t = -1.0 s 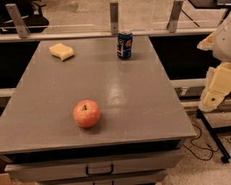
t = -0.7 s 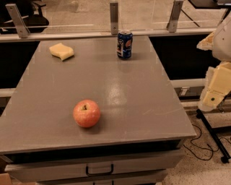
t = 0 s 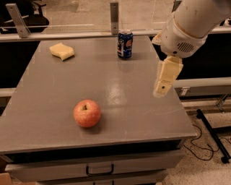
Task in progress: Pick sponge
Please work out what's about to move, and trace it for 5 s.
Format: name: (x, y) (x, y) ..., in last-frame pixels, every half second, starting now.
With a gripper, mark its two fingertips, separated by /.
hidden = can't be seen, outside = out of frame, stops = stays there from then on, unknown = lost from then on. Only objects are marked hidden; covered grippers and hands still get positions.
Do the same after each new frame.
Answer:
robot gripper with yellow fingers: (158, 96)/(152, 42) (138, 90)/(131, 37) (117, 81)/(114, 30) (96, 70)/(97, 23) (72, 60)/(74, 19) (70, 60)/(75, 20) (63, 60)/(72, 23) (53, 60)/(67, 28) (44, 60)/(62, 34) (48, 61)/(65, 38) (53, 57)/(63, 42)

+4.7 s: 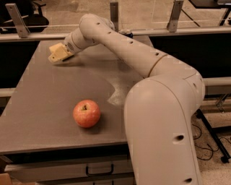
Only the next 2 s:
yellow sponge: (62, 51) (61, 50) (59, 46) (61, 41) (72, 35)
robot gripper with yellow fingers: (51, 61)/(66, 39) (54, 55)/(62, 43) (53, 50)/(59, 42) (56, 46)/(62, 37) (70, 42)/(74, 30)

